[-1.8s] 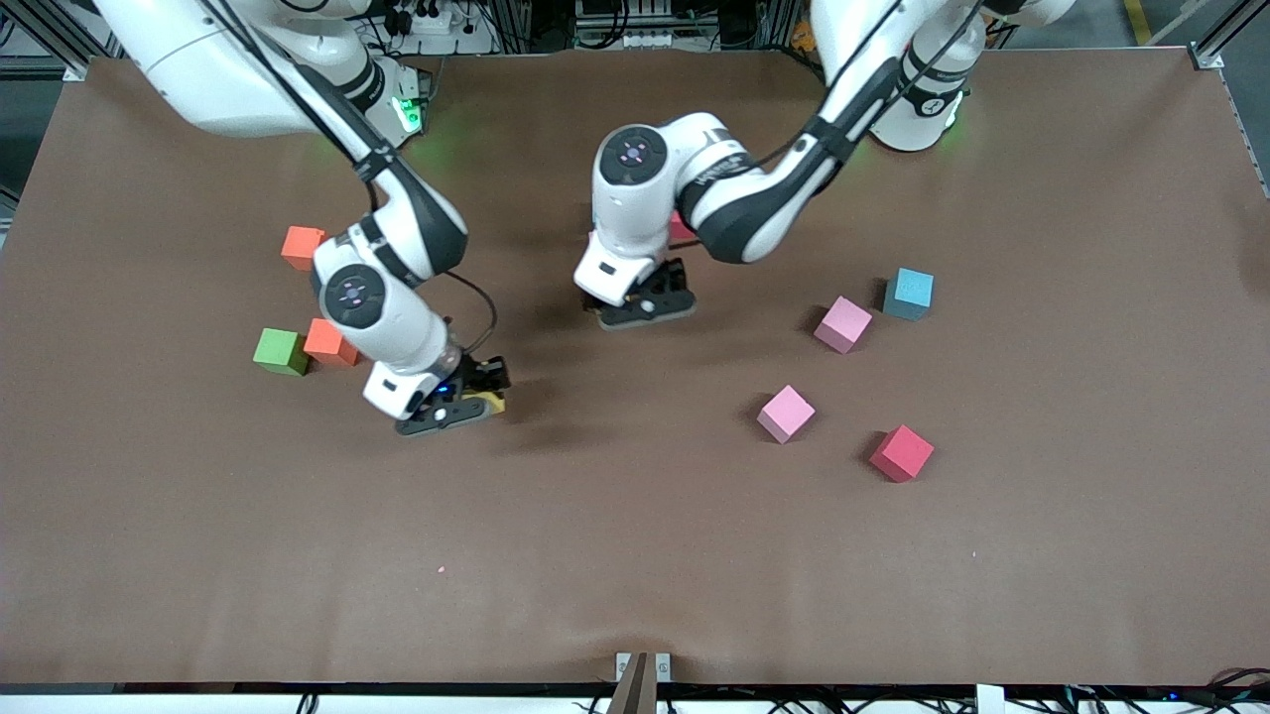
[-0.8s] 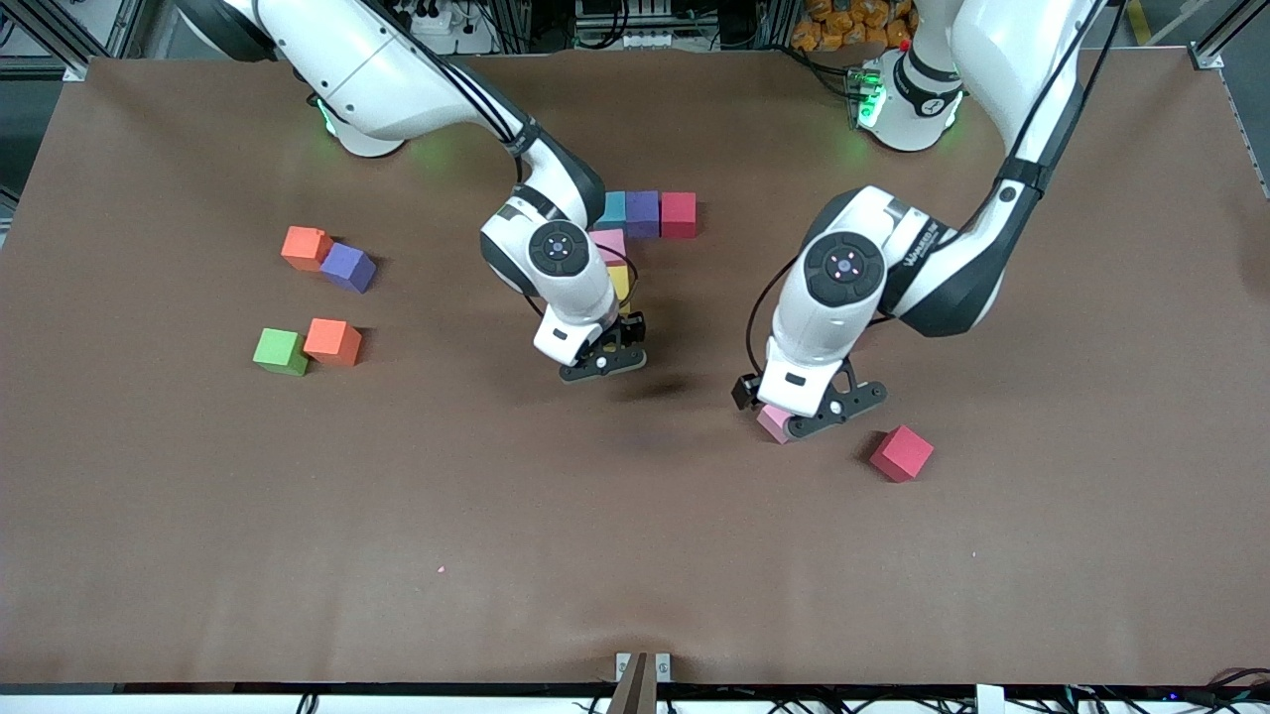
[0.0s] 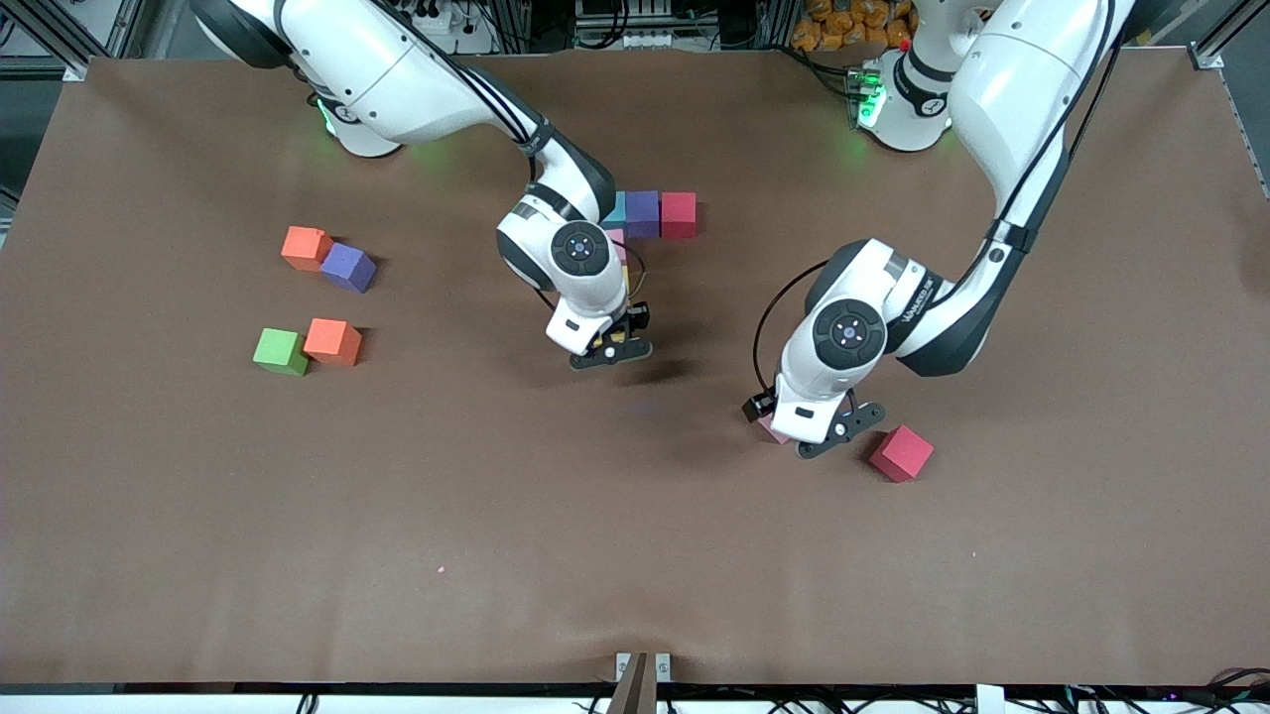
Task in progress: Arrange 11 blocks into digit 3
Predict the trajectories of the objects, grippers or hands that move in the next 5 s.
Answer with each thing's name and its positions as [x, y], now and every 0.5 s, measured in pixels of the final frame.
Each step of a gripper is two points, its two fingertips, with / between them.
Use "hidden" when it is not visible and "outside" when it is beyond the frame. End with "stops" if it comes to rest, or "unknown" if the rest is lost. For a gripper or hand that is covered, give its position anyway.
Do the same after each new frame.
pink cube: [786, 413] [786, 413] [786, 413] [786, 413] [786, 413] [773, 413] [748, 399] [721, 374] [700, 347] [675, 323] [666, 312]
robot's left gripper: [761, 412]/[810, 385] [765, 416]/[811, 389] [765, 420]/[810, 392] [769, 423]/[811, 395] [781, 423]/[807, 404] [766, 426]/[787, 402] [745, 411]/[764, 384] [717, 387]/[730, 357] [696, 359]/[703, 329] [671, 335]/[677, 305] [665, 325]/[667, 296]
robot's right gripper: [597, 340]/[627, 334] [599, 334]/[629, 328] [599, 331]/[629, 325] [599, 326]/[629, 320] [598, 324]/[632, 318] [589, 328]/[640, 319] [469, 381]/[527, 376] [349, 401]/[405, 385] [309, 374]/[355, 341] [313, 355]/[344, 311] [326, 352]/[343, 304]

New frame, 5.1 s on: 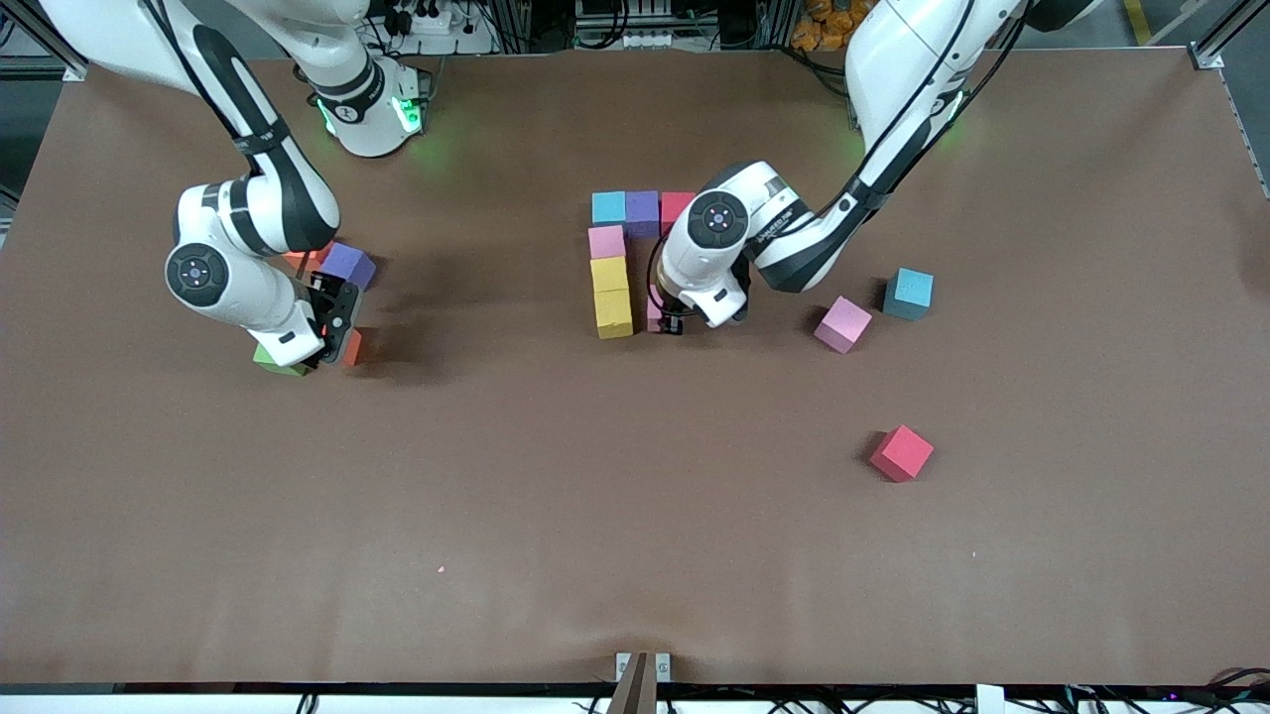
pink cube: [665, 311] [659, 299] [657, 292] [651, 286] [647, 281] stops
orange cube: [335, 343] [335, 343] [335, 343] [335, 343] [335, 343] [335, 343] [340, 350] [350, 367] [426, 384] [498, 390] [550, 384]
robot's left gripper: [663, 324]/[665, 295] [657, 310]/[655, 282] [656, 304]/[654, 276] [654, 299]/[653, 271] [647, 293]/[646, 265] [646, 290]/[645, 262] [648, 292]/[646, 265] [645, 294]/[644, 266] [642, 294]/[641, 264] [634, 302]/[637, 255] [657, 313]/[666, 265]
robot's right gripper: [327, 351]/[343, 303] [328, 352]/[343, 303] [329, 353]/[343, 304] [330, 352]/[343, 303] [328, 362]/[338, 313] [316, 362]/[326, 314] [321, 362]/[330, 323] [329, 380]/[339, 350] [417, 395]/[439, 367] [475, 396]/[503, 374] [533, 372]/[565, 361]

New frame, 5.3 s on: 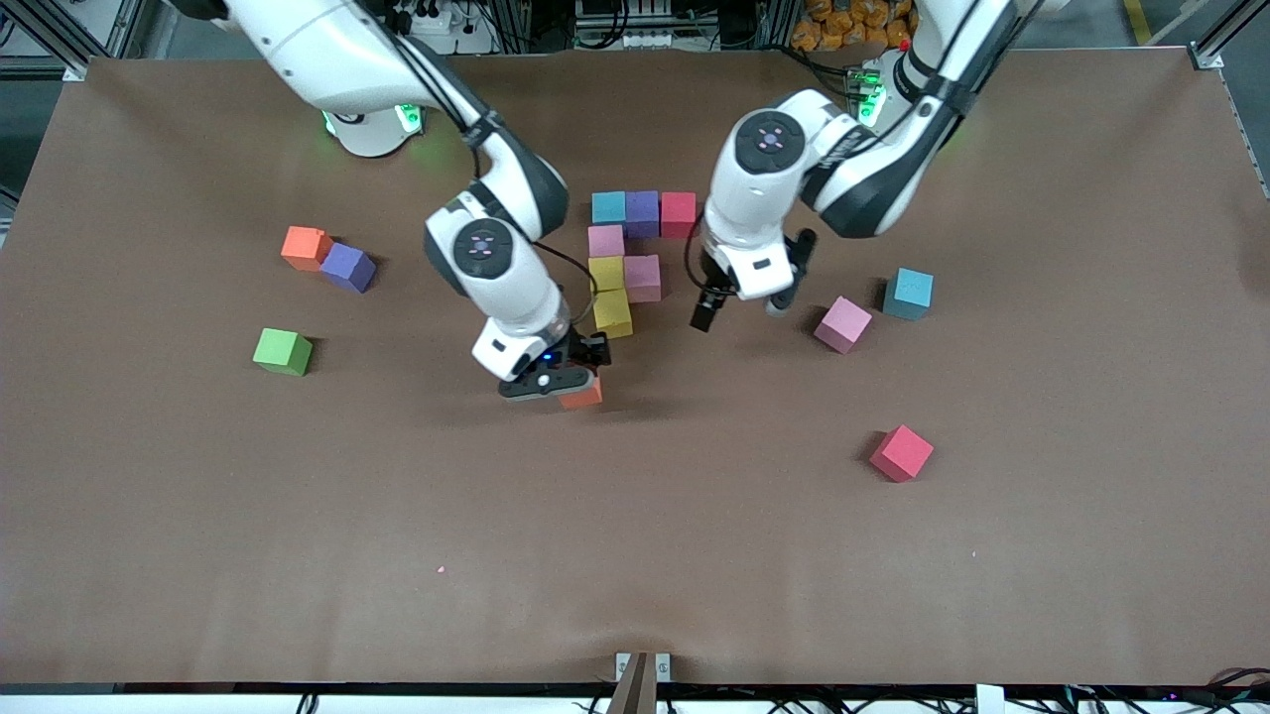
orange cube: [579, 387] [613, 369] [621, 357] [617, 355] stops
pink cube: [841, 323] [841, 323] [841, 323] [841, 323] [841, 323] [841, 323] [841, 323] [836, 324] [812, 326] [772, 319] [731, 309]
robot's left gripper: [701, 325]/[721, 278] [789, 334]/[833, 299] [846, 335]/[900, 317] [837, 342]/[876, 307] [825, 336]/[853, 294] [827, 334]/[855, 293] [830, 336]/[859, 296] [838, 335]/[855, 310] [804, 338]/[814, 312] [767, 328]/[777, 302] [733, 318]/[739, 290]
robot's right gripper: [560, 377]/[593, 371] [601, 357]/[634, 353] [603, 349]/[635, 347] [600, 348]/[631, 346] [598, 347]/[630, 345] [597, 346]/[628, 344] [598, 347]/[630, 344] [591, 347]/[635, 344] [586, 357]/[640, 353] [451, 395]/[514, 394] [235, 353]/[310, 349]

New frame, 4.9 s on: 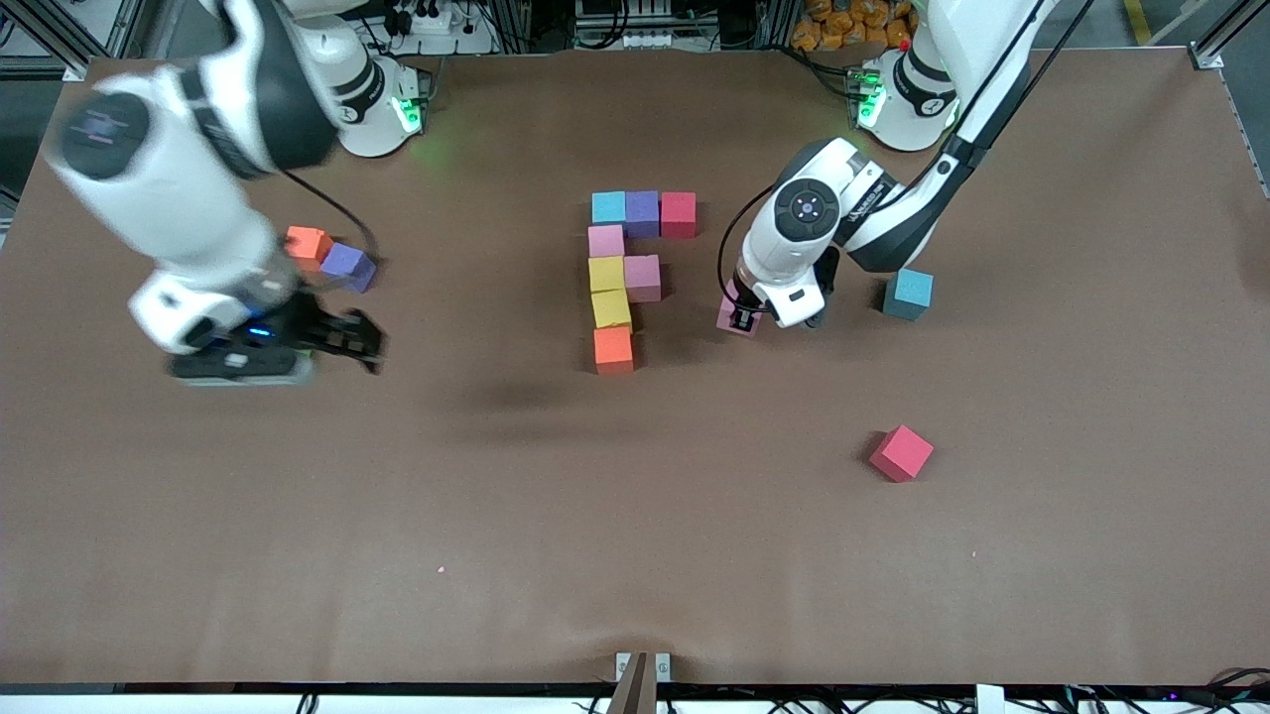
pink cube: [738, 311] [713, 304] [699, 296] [694, 287] [688, 278] stops
robot's left gripper: [737, 319]/[744, 292] [713, 313]/[716, 285] [700, 305]/[697, 277] [692, 291]/[690, 264] [689, 288]/[687, 261] [684, 286]/[682, 260] [679, 292]/[677, 265] [678, 301]/[680, 254] [688, 298]/[698, 249] [754, 352]/[777, 304] [823, 402]/[863, 364]
robot's right gripper: [299, 370]/[371, 367] [123, 294]/[204, 293] [61, 244]/[143, 246] [72, 238]/[151, 237] [72, 258]/[151, 254] [69, 268]/[149, 263] stops

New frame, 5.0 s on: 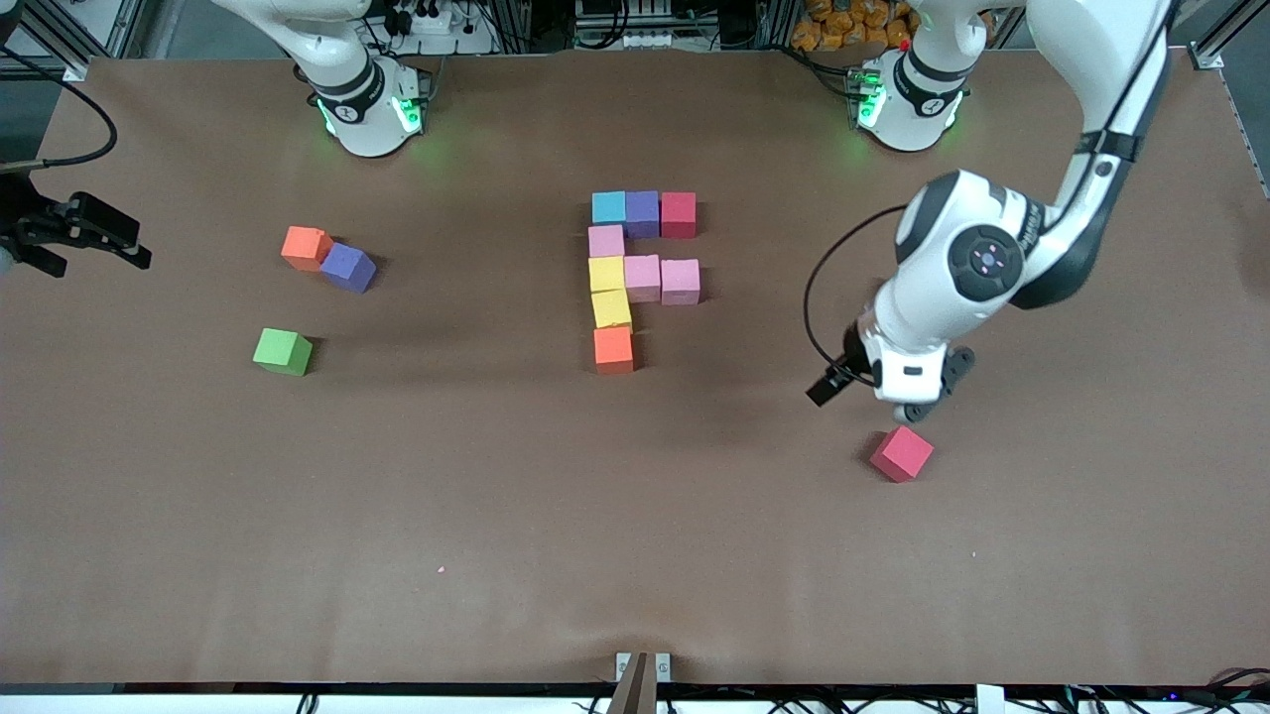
red cube: [901, 452] [901, 452] [901, 452] [901, 452] [901, 452] [901, 452] [896, 451] hidden [780, 426] [720, 401] [676, 377]
robot's left gripper: [817, 397]/[856, 358] [842, 441]/[896, 423] [867, 449]/[930, 457] [888, 452]/[945, 477] [889, 445]/[938, 481] [882, 436]/[928, 470] [877, 432]/[924, 462] [875, 438]/[905, 458] [789, 426]/[812, 449] [709, 385]/[725, 411] [677, 359]/[687, 386]
robot's right gripper: [70, 270]/[147, 262] [71, 277]/[147, 269] [103, 279]/[180, 268] stops

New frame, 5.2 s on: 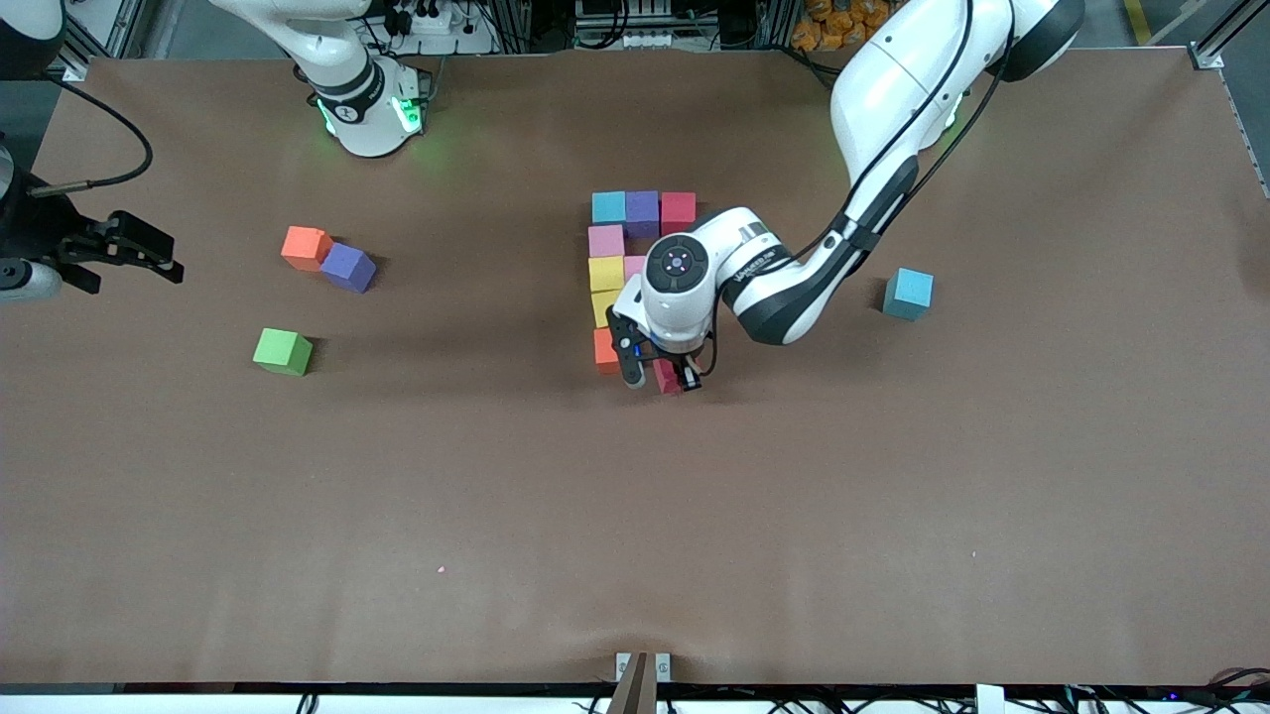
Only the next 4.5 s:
red cube: [673, 371] [664, 361] [655, 351] stops
robot's left gripper: [674, 353]/[683, 380] [659, 339]/[665, 366] [654, 337]/[659, 363] [649, 333]/[654, 359] [648, 329]/[658, 376] [681, 329]/[703, 379] [762, 338]/[808, 385] [798, 344]/[863, 370] [870, 351]/[939, 361] [886, 335]/[949, 340]

